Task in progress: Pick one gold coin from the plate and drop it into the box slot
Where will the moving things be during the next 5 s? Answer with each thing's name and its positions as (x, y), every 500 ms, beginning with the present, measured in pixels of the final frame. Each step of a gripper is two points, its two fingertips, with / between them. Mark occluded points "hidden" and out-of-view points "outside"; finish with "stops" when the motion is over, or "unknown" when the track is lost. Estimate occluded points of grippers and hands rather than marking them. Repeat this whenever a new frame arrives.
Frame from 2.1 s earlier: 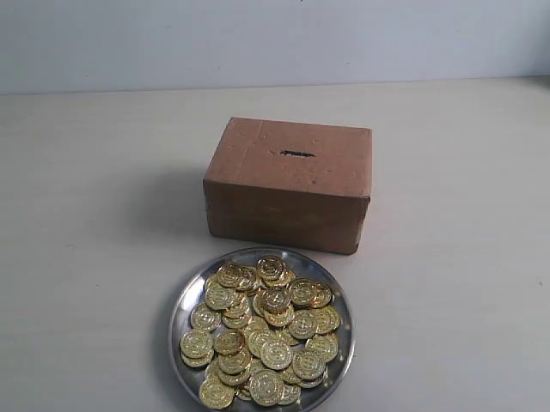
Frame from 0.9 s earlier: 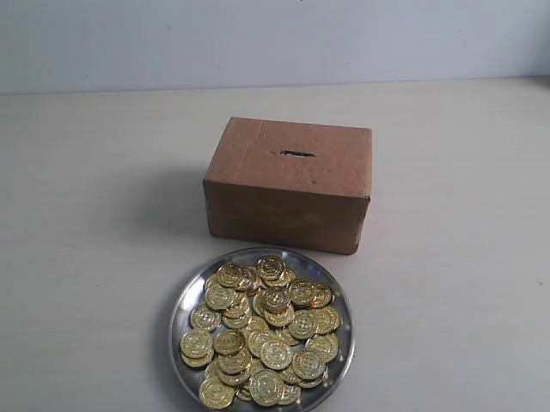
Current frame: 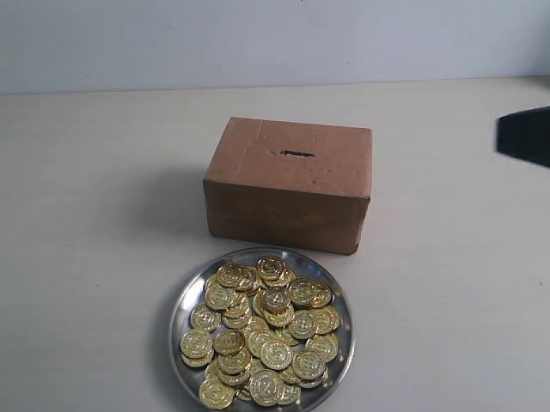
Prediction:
robot's right gripper: (505, 133)/(506, 133) (373, 230)/(373, 229) (373, 226)/(373, 226) (372, 221)/(372, 221) (351, 213)/(351, 213) (280, 269)/(282, 266) (245, 302)/(275, 261) (258, 316)/(285, 276) (262, 328)/(287, 289) (265, 326)/(286, 293) (259, 327)/(281, 295)

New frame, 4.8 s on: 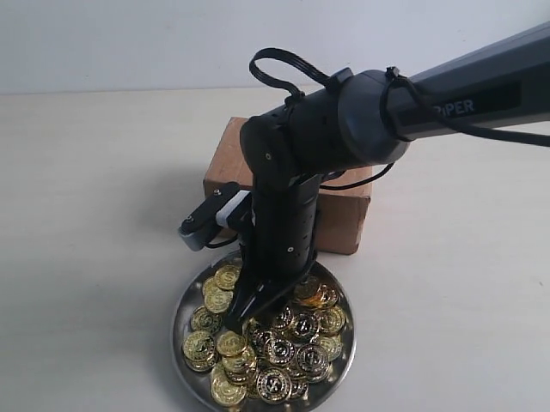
gold coin: hidden hidden hidden hidden hidden hidden (170, 323) (152, 367) hidden hidden hidden
round metal plate of coins: (263, 332) (268, 333) (272, 333) stops
robot's left gripper: outside outside outside outside outside outside (35, 385)/(36, 391) (53, 406)/outside outside outside outside
robot's right gripper: (261, 328)/(283, 296) (258, 326)/(279, 295) (254, 322)/(275, 292) (257, 319)/(275, 292) (263, 320)/(279, 292) (232, 350)/(243, 315) (162, 363)/(176, 315) outside/(157, 358) outside outside outside

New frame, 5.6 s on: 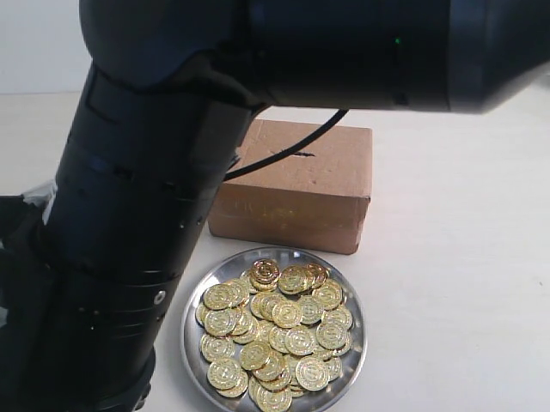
gold coin: hidden hidden hidden hidden (88, 329) (186, 207) (262, 140) (293, 128) (290, 148) (291, 150) hidden
robot's left gripper: outside outside outside outside (56, 354)/(56, 357) (248, 157)/(247, 159) (321, 103)/(320, 105) (295, 129)/(295, 130) (290, 152)/(289, 153) (291, 151)/(290, 152) (293, 147)/(291, 154)
robot's right gripper: outside outside outside outside/(151, 330) outside (500, 318)/(500, 317) outside outside outside stops

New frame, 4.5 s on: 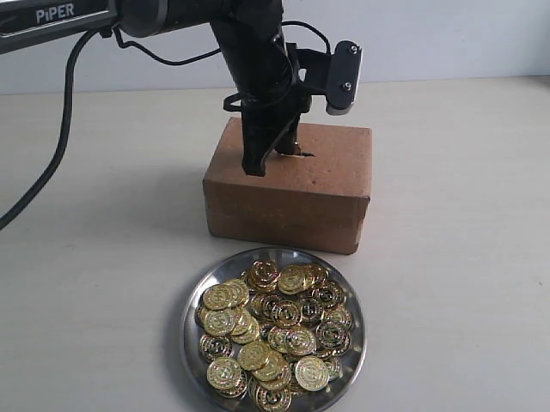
robot's left gripper: (291, 151)/(290, 152) (293, 147)/(291, 154) (297, 50)/(297, 51) (58, 116)/(58, 116) (9, 250)/(9, 250) (4, 275)/(4, 276) outside (17, 320)/(17, 320) (17, 322)/(18, 322) stops
robot's right gripper: outside outside (492, 174)/(492, 174) outside outside (425, 161)/(425, 161) (472, 214)/(472, 214) (476, 278)/(477, 278) (478, 279)/(478, 279) outside outside

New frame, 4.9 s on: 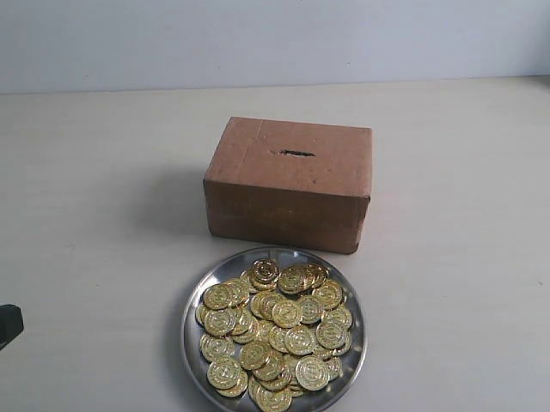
robot's left gripper: (17, 323)/(18, 323) (19, 327)/(19, 327) (19, 328)/(19, 328) (19, 328)/(19, 328) (19, 328)/(19, 328) (19, 328)/(19, 328) (14, 324)/(15, 324) outside outside outside outside

